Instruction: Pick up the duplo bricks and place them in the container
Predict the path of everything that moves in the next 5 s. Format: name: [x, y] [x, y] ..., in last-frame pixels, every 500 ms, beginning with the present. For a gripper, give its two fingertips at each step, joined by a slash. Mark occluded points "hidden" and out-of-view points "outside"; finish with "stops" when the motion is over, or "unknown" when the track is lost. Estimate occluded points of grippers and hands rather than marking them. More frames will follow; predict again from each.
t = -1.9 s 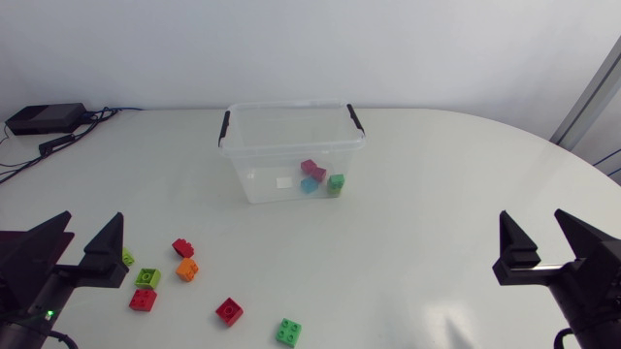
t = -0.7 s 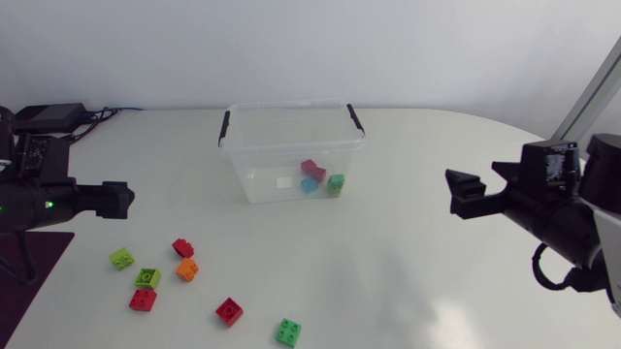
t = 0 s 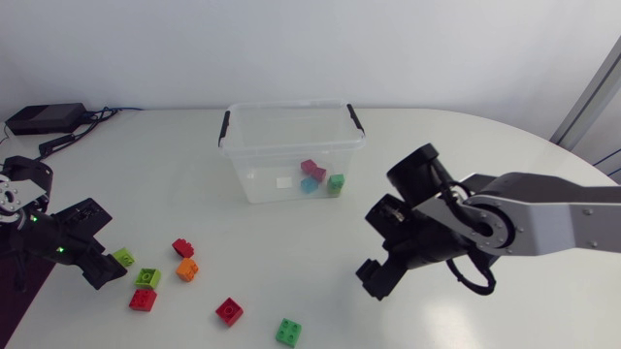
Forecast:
lime green duplo brick: [122, 258] [124, 261] [126, 236] [138, 205] [150, 174] [235, 123] [297, 180] [297, 180] [297, 180] hidden hidden
green duplo brick: [288, 333] [288, 333] [288, 333] [288, 333] [288, 333] hidden hidden hidden [322, 163] hidden hidden
lime green duplo brick: [147, 278] [147, 278] [147, 278] [147, 278] [147, 278] [147, 278] [147, 278] [147, 278] [147, 278] [147, 278] [136, 264]
robot's left gripper: [107, 253]/[130, 277] [129, 264]/[134, 276] [128, 239]/[131, 248] [131, 232]/[134, 241] [153, 176]/[158, 184] [236, 128]/[243, 132] [190, 108]/[218, 123] [145, 217]/[174, 234] [129, 260]/[165, 263] [145, 275]/[168, 277] [138, 264]/[151, 265]
robot's right gripper: [359, 282]/[387, 251] [333, 318]/[351, 275] [313, 313]/[332, 271] outside/[309, 308] [288, 345]/[296, 328] [300, 270]/[310, 256] [297, 159]/[311, 151] [307, 127]/[319, 122] [303, 119]/[335, 107] [263, 199]/[300, 169] [242, 306]/[275, 266]

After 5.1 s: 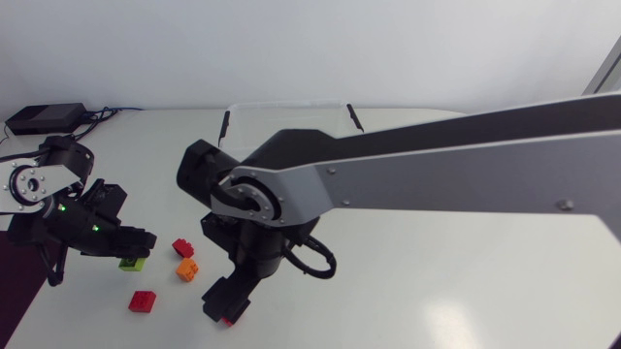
lime green duplo brick: [133, 261] [130, 209] [131, 184] [169, 146] [223, 131] [246, 150] [269, 169] [283, 180] hidden hidden hidden
red duplo brick: [229, 311] [229, 311] [230, 313] [248, 272] [283, 206] [298, 188] [314, 171] [323, 160] hidden hidden hidden
red duplo brick: [143, 302] [143, 302] [143, 302] [143, 302] [143, 302] [143, 302] [143, 302] [139, 299] [132, 294] [124, 283] [120, 251]
robot's left gripper: [137, 257]/[150, 258] [135, 205]/[148, 204] [134, 177]/[146, 176] [175, 134]/[186, 133] [231, 113]/[241, 113] [189, 105]/[222, 106] [150, 201]/[184, 212] [126, 268]/[164, 275] [128, 301]/[158, 305] [119, 282]/[133, 282] [91, 244]/[103, 241]
robot's right gripper: [235, 312]/[269, 272] [222, 331]/[253, 293] [227, 332]/[245, 308] [243, 299]/[254, 286] [283, 204]/[297, 196] [297, 120]/[312, 115] [296, 110]/[308, 106] [294, 120]/[327, 106] [244, 182]/[282, 158] [205, 278]/[236, 242] [179, 282]/[206, 249]

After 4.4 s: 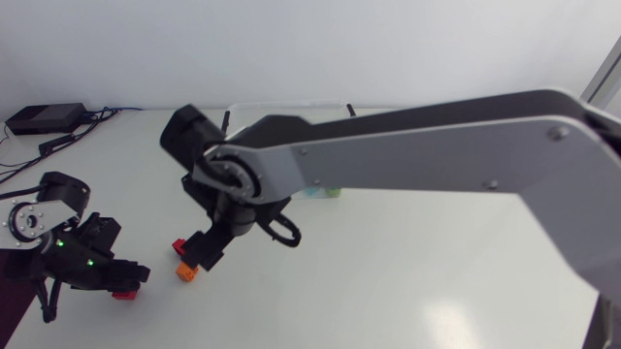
red duplo brick: [125, 290] [121, 258] [117, 225] [131, 184] [213, 130] [260, 169] stops
orange duplo brick: [187, 269] [195, 267] [203, 264] [225, 238] [295, 134] [319, 119] [324, 160] [333, 168] stops
red duplo brick: [183, 248] [183, 248] [183, 248] [183, 248] [183, 248] [183, 248] [183, 248] [183, 248] [183, 248] [183, 237] [200, 155]
robot's left gripper: [127, 289]/[141, 290] [98, 254]/[111, 251] [88, 235]/[100, 231] [134, 181]/[145, 179] [224, 114]/[234, 112] [229, 109]/[258, 109] [170, 205]/[203, 219] [165, 227]/[193, 244] [175, 243]/[194, 257] [184, 240]/[193, 247] [201, 161]/[213, 167]
robot's right gripper: [210, 256]/[244, 223] [182, 280]/[210, 246] [180, 284]/[195, 265] [220, 237]/[231, 226] [298, 135]/[311, 130] [317, 112]/[330, 109] [311, 115]/[342, 107] [351, 96]/[394, 87] [400, 130]/[450, 118] [469, 180]/[526, 171] [502, 203]/[565, 197]

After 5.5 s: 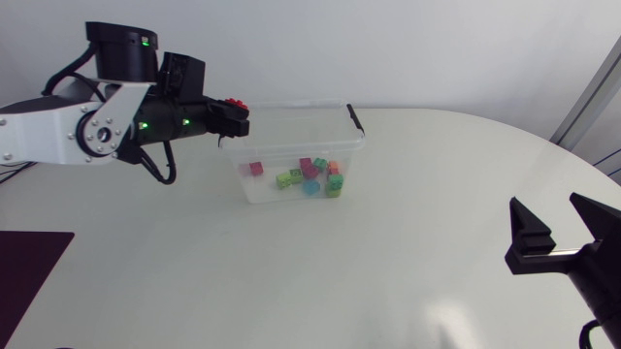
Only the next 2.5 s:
red duplo brick: [236, 108] [261, 161] [274, 175] stops
robot's left gripper: [236, 114]/[249, 118] [246, 110]/[273, 118] [158, 75]/[203, 83] [71, 122]/[130, 135] [69, 178]/[127, 187] [82, 216]/[135, 220]
robot's right gripper: [502, 204]/[565, 199] [496, 216]/[557, 213] [490, 222]/[550, 218] [488, 226]/[547, 221] [485, 223]/[542, 220] [486, 217]/[540, 216]

